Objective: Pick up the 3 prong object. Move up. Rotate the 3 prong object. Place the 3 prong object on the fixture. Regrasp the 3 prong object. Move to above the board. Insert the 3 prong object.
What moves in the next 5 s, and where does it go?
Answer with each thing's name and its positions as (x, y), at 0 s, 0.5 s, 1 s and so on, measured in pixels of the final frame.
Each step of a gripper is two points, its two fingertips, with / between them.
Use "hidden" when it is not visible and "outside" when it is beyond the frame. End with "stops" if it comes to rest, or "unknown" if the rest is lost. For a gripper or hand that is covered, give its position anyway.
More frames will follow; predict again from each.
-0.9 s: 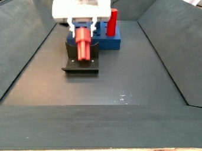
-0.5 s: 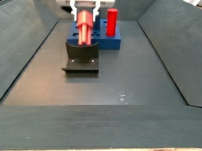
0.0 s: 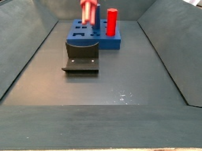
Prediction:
red three-prong peg: (88, 9) (92, 1) hidden hidden hidden hidden hidden hidden hidden hidden hidden

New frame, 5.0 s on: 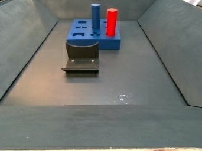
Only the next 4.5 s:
red three-prong peg: hidden hidden hidden (98, 1) (97, 3) (96, 6) (95, 9) (95, 15) (95, 20) (95, 21)
gripper: outside outside outside outside outside outside (91, 1)/(95, 4) (91, 9)/(95, 12) (92, 15)/(95, 18) (92, 15)/(95, 18)

